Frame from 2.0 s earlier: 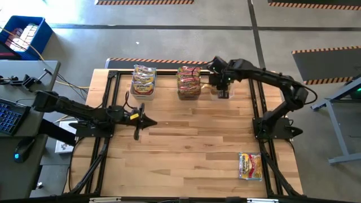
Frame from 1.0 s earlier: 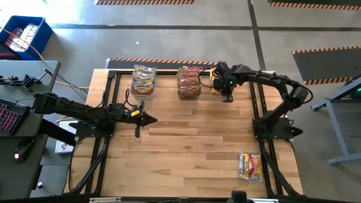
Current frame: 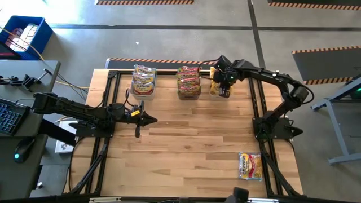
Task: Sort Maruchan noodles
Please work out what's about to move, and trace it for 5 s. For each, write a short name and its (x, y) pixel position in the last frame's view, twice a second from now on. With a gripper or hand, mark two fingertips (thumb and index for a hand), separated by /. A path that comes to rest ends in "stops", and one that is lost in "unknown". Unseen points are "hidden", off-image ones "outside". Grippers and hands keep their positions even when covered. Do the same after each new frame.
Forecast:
blue Maruchan noodle packet: (250, 166) (250, 166) (250, 166) (250, 166) (242, 166) (219, 158) (192, 136) (190, 134) (190, 133) (192, 131) (188, 131)
robot's left gripper: (158, 121)/(158, 121) (158, 120)/(158, 121) (160, 120)/(160, 120) (163, 120)/(163, 120) (169, 124)/(169, 124) (170, 123)/(169, 125) (170, 125)/(170, 129) (178, 134)/(180, 139) (181, 134)/(183, 139) (184, 134)/(184, 134) (186, 133)/(186, 133)
robot's right gripper: (221, 87)/(221, 87) (217, 86)/(219, 81) (222, 120)/(222, 119) (249, 159)/(249, 159) (253, 168)/(253, 168) (222, 159)/(222, 159) (196, 130)/(196, 130) (190, 125)/(190, 125) (189, 123)/(189, 123) (192, 122)/(193, 119) (198, 125)/(197, 119)

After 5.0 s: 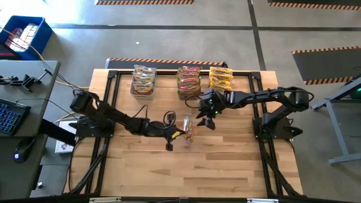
blue Maruchan noodle packet: (188, 131) (184, 133) (180, 131) (175, 129) (172, 126) (168, 123) (167, 122) (164, 120) (151, 105) (141, 89) (141, 90)
robot's left gripper: (186, 133)/(186, 133) (180, 133)/(180, 133) (174, 124)/(174, 124) (167, 121)/(167, 123) (160, 117)/(161, 123) (161, 115)/(162, 124) (169, 118)/(169, 128) (168, 122)/(167, 124) (150, 105)/(150, 106) (143, 89)/(143, 89) (142, 90)/(142, 90)
robot's right gripper: (198, 125)/(197, 119) (190, 130)/(186, 125) (185, 135)/(180, 130) (180, 130)/(178, 128) (174, 128)/(173, 125) (171, 125)/(170, 122) (171, 125)/(170, 122) (171, 126)/(170, 122) (178, 119)/(177, 113) (182, 117)/(182, 116) (182, 118)/(182, 118)

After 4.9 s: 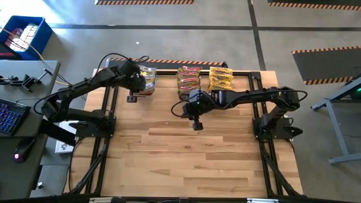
robot's left gripper: (142, 89)/(142, 90) (140, 87)/(140, 88) (138, 92)/(138, 93) (141, 89)/(141, 92) (139, 84)/(139, 89) (137, 89)/(137, 89) (137, 91)/(137, 91) (136, 86)/(137, 88) (140, 88)/(140, 88) (142, 89)/(142, 89) (128, 81)/(128, 81)

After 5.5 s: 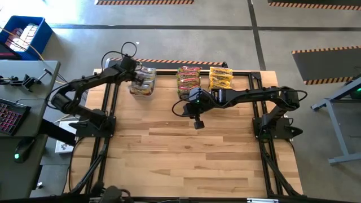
robot's left gripper: (133, 76)/(133, 76) (134, 75)/(134, 75) (138, 98)/(138, 98) (147, 104)/(147, 104) (152, 98)/(152, 98) (156, 96)/(156, 96) (163, 105)/(163, 105) (156, 106)/(156, 106) (148, 108)/(148, 108) (143, 105)/(143, 105) (142, 106)/(142, 106)
robot's right gripper: (183, 116)/(183, 116) (183, 116)/(183, 116) (184, 114)/(184, 114) (186, 115)/(186, 115) (186, 114)/(186, 114) (186, 114)/(186, 114) (194, 113)/(194, 113) (216, 110)/(216, 110) (225, 111)/(225, 111) (225, 110)/(225, 110) (223, 112)/(223, 112)

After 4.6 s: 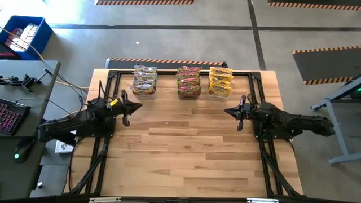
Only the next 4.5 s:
gloved hand: outside outside outside outside outside (2, 152)/(11, 145) (5, 146)/(17, 140) (11, 146)/(23, 139) stops
robot's right gripper: (224, 110)/(224, 110) (223, 113)/(223, 113) (224, 106)/(224, 106) (228, 102)/(228, 102) stops

